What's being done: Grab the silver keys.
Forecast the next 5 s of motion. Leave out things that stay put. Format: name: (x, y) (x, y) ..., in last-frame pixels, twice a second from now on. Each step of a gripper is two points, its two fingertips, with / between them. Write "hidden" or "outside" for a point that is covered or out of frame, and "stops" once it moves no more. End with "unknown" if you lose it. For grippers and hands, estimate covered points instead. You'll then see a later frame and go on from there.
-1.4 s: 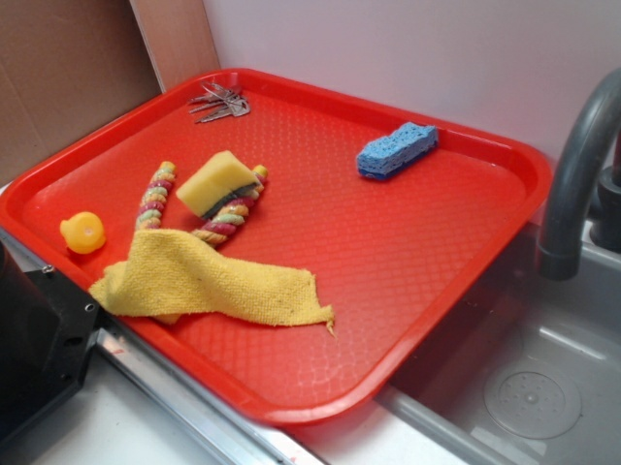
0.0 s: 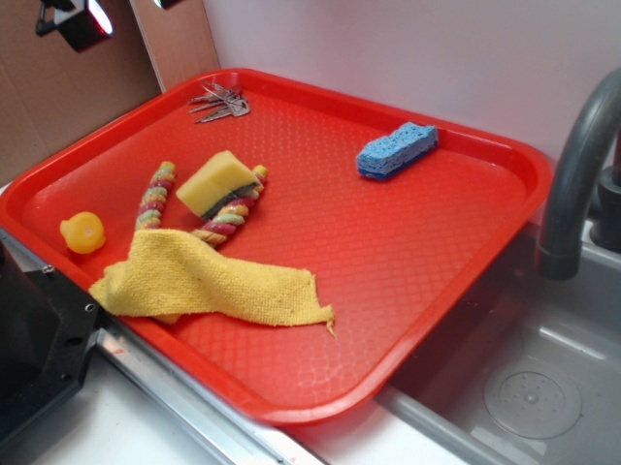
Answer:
robot's right gripper: (114, 39)/(181, 2) (115, 47)/(182, 12) (136, 79)/(199, 49) (162, 105)/(221, 80) (178, 112)/(234, 89) (187, 111)/(243, 87) (187, 102)/(241, 78) (184, 105)/(237, 81) (185, 112)/(237, 90) (206, 107)/(232, 95) (216, 105)/(230, 99)

